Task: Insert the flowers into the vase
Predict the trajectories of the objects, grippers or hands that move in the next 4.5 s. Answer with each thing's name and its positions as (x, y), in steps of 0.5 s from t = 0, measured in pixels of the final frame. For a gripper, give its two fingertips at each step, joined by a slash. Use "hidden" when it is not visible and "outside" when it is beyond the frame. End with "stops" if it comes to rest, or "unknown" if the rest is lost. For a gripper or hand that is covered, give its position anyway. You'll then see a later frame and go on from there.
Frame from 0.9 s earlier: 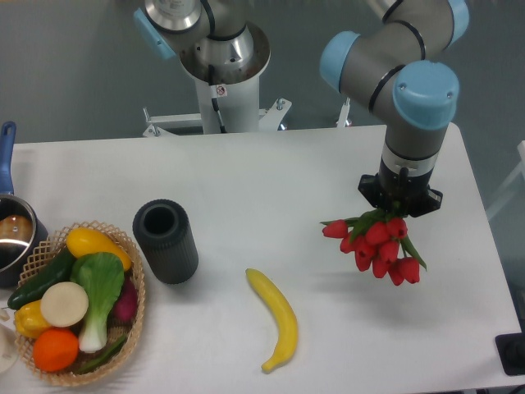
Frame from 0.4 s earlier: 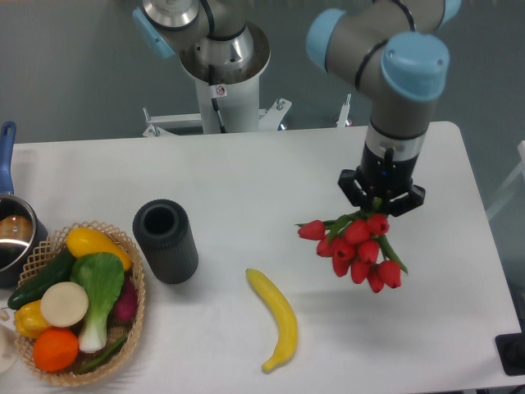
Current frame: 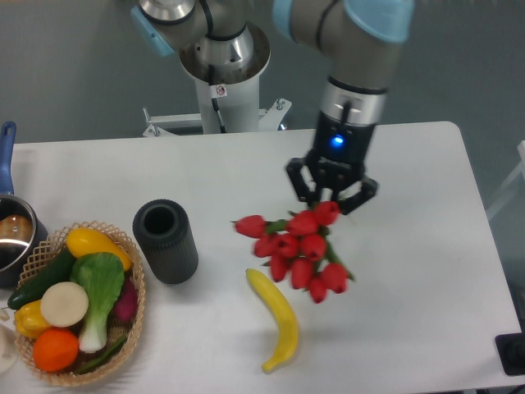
red tulip bouquet: (296, 250) (203, 209) (135, 140) (106, 143) (98, 155) (109, 179) (115, 209) (125, 210) (129, 204) (129, 204)
gripper: (322, 226)/(322, 226) (230, 206)/(230, 206) (158, 147)/(158, 147) (132, 157)/(132, 157) (116, 163)/(116, 163) (129, 190)/(129, 190) (139, 211)/(124, 193) (160, 220)/(124, 181) (198, 202)/(157, 172) (269, 171)/(223, 159)

